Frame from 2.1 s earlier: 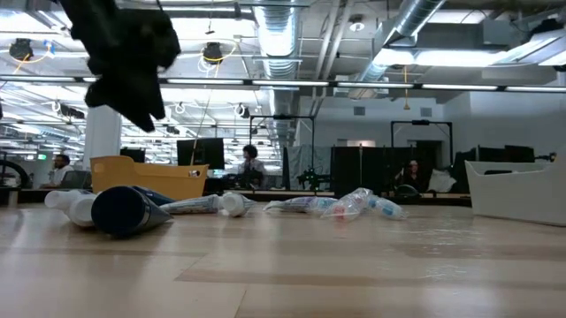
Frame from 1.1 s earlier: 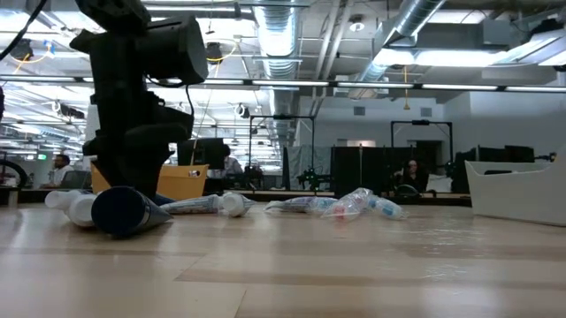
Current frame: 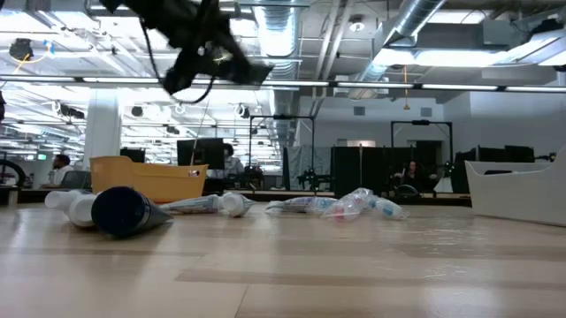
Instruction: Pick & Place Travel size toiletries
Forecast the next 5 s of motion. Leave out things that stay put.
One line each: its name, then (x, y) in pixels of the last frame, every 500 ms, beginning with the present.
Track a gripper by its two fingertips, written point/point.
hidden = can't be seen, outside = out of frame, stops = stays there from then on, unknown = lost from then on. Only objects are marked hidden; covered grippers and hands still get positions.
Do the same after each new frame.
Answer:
robot's left gripper: (245, 78)/(252, 64) (319, 36)/(326, 18) outside outside outside outside outside outside outside outside outside
robot's right gripper: outside outside outside/(499, 4) outside/(476, 21) outside outside outside outside outside outside outside

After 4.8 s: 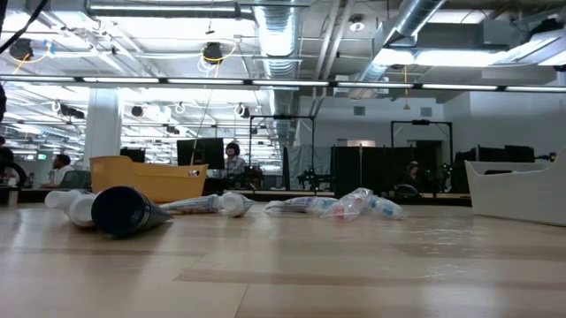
dark toiletry tube: hidden hidden hidden hidden hidden hidden hidden (518, 139) (535, 68) hidden hidden
robot's right gripper: outside outside outside (517, 110)/(537, 110) (507, 171)/(522, 169) (528, 213)/(542, 210) (542, 223)/(548, 221) (526, 190)/(529, 190) (481, 57)/(482, 67) outside outside

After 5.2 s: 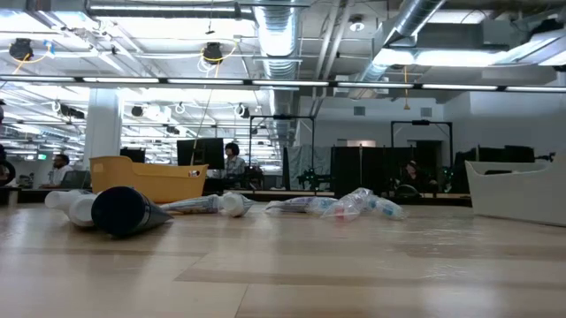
navy tube with wide cap: (129, 211) (129, 211) (129, 211) (129, 211) (129, 211) (132, 211) (163, 160) (200, 97) (212, 4) hidden hidden
white toothpaste tube: (83, 210) (83, 210) (83, 210) (83, 210) (83, 210) (87, 210) (76, 210) (61, 210) stops
robot's left gripper: outside outside outside (153, 61)/(67, 35) (172, 162)/(79, 156) (177, 229)/(93, 237) (165, 229)/(125, 234) (251, 86)/(232, 82) outside outside outside

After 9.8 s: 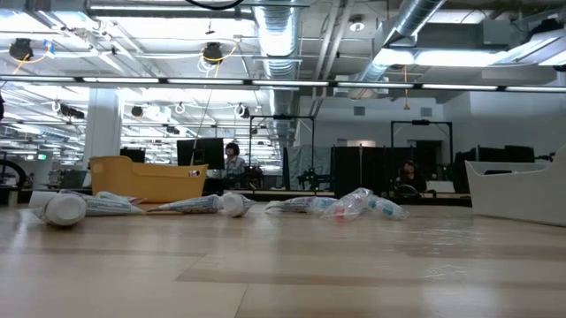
white toothpaste tube: (86, 204) (86, 204) (86, 204) (86, 204) (86, 204) (86, 204) (86, 206) (75, 206) (61, 206) stops
robot's left gripper: outside outside (208, 32)/(198, 5) (147, 150)/(140, 133) (118, 181)/(108, 176) (107, 190)/(98, 187) (108, 198)/(97, 194) (92, 206)/(76, 200) (55, 193)/(32, 182) (31, 215)/(2, 212) (43, 215)/(20, 216)

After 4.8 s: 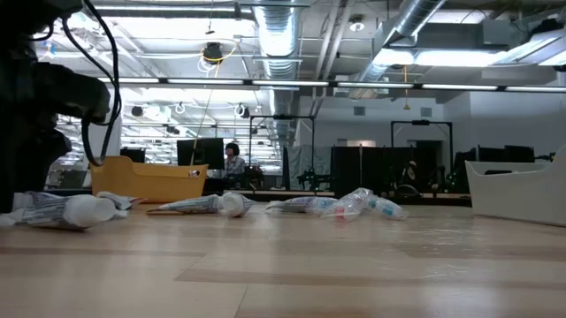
white toothpaste tube: (60, 205) (68, 204) (119, 159) (181, 103) (175, 130) (159, 158) (150, 165) hidden hidden hidden hidden
crumpled white and red tube: (118, 201) (118, 201) (118, 201) (118, 201) (118, 201) (118, 201) (118, 201) (118, 201) (118, 201) (125, 200) (132, 200)
robot's left gripper: (38, 217)/(13, 216) (44, 215)/(31, 216) (40, 195)/(35, 192) (176, 107)/(179, 105) (159, 139)/(162, 139) (148, 164)/(153, 165) (159, 146)/(163, 146) (154, 158)/(141, 155) (140, 200)/(127, 205) (139, 206)/(131, 209) (139, 208)/(139, 208)

